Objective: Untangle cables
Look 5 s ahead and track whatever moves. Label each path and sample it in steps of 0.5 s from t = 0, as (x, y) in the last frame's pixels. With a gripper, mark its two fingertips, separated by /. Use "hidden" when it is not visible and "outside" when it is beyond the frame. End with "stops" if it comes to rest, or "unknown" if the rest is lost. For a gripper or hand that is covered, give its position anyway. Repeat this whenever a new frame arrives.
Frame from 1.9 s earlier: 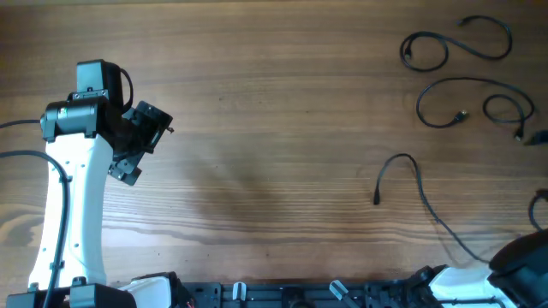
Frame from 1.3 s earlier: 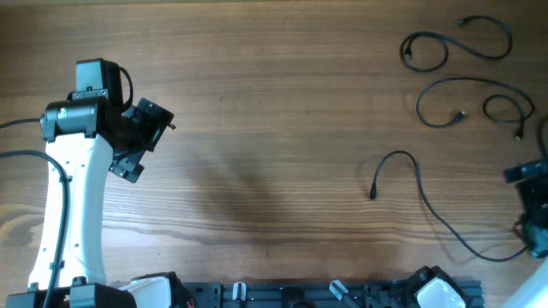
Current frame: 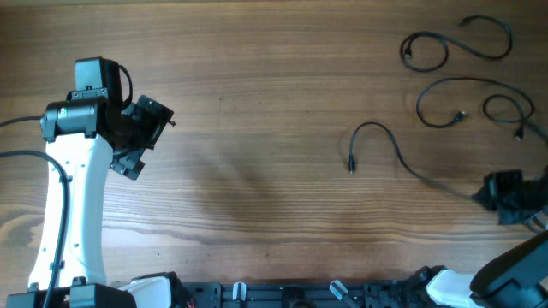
long black cable: (450, 171) (490, 139) (505, 188) (475, 191) (468, 190) (461, 187) (455, 168) (440, 178) (438, 179) (435, 183) (435, 184)
robot's right gripper: (474, 199)/(474, 200) outside (538, 172)/(538, 173) (447, 172)/(447, 172) (424, 169)/(427, 171) (394, 149)/(416, 166) (429, 123)/(469, 148) (396, 156)/(428, 183) (375, 159)/(403, 192) (369, 174)/(393, 213) (395, 189)/(412, 225)

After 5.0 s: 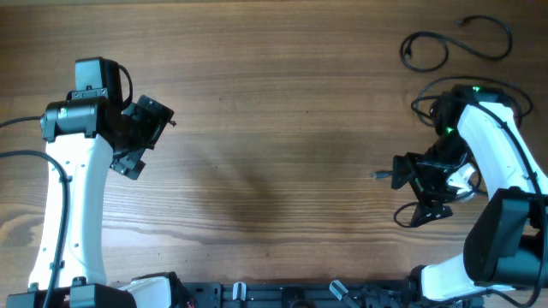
long black cable: (435, 184) (424, 169) (416, 157) (416, 157) (416, 157) (416, 157) (416, 157) (416, 157) (416, 157) (421, 162) (422, 162)
robot's right gripper: (395, 189)/(412, 225) (380, 120)/(409, 147) (361, 108)/(385, 130) (413, 119)/(444, 148) (461, 165)/(481, 193) (458, 179)/(475, 203) (471, 184)/(476, 193) (412, 134)/(428, 146) (321, 159)/(350, 158) (357, 183)/(358, 183) (385, 157)/(418, 173)

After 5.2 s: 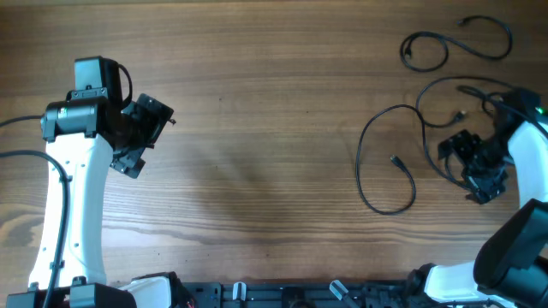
long black cable: (422, 162) (424, 160) (426, 157) (430, 156) (446, 156) (456, 156) stops
robot's right gripper: (441, 160)/(466, 196) (450, 177)/(455, 215) (481, 161)/(490, 196) (482, 177)/(482, 178) (534, 147)/outside (483, 118)/(516, 158) (426, 180)/(461, 216) (431, 178)/(470, 211) (396, 163)/(440, 167) (389, 163)/(437, 157) (382, 194)/(426, 188)

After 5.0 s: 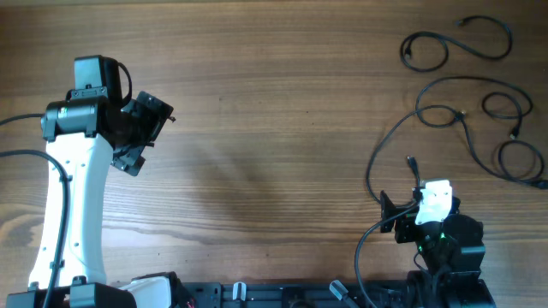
robot's left gripper: (144, 157)/(166, 116) (144, 157)/(166, 116) (144, 157)/(166, 116) (144, 157)/(166, 116) (144, 157)/(166, 116) (144, 157)/(166, 116) (144, 157)/(166, 116) (144, 157)/(166, 116) (144, 157)/(166, 116) (150, 141)/(193, 124) (166, 155)/(209, 156)
robot's right gripper: (382, 194)/(426, 188) (382, 194)/(426, 188) (385, 192)/(431, 186) (384, 163)/(432, 154) (392, 159)/(441, 154) stops

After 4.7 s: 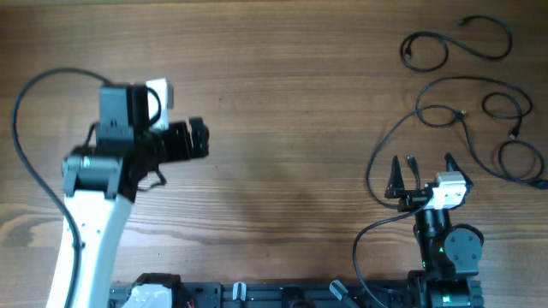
robot's left gripper: (162, 136)/(206, 131) (161, 165)/(207, 172) (161, 170)/(205, 177) (150, 164)/(191, 162) (145, 163)/(190, 162) stops

